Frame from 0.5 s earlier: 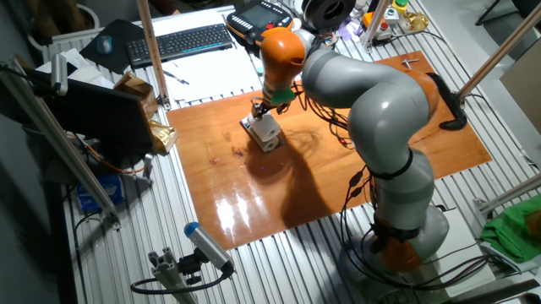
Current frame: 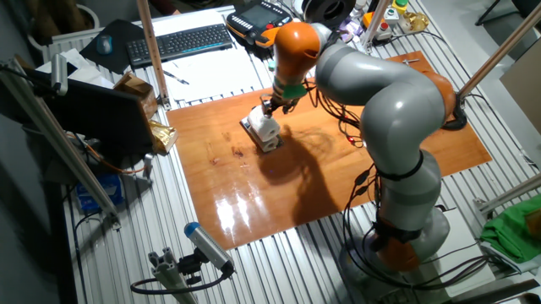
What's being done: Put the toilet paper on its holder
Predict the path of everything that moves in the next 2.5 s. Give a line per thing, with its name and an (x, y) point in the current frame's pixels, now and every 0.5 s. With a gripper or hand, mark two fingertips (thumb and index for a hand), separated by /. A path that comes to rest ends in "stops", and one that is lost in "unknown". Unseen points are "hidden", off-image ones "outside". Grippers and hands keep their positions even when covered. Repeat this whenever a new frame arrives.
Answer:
robot gripper: (269, 114)/(285, 112) (281, 116)/(292, 113) (290, 115)/(296, 114) (294, 115)/(299, 115) stops
human hand: outside outside outside (195, 6)/(191, 11) (200, 12)/(196, 18) (205, 19)/(202, 28)

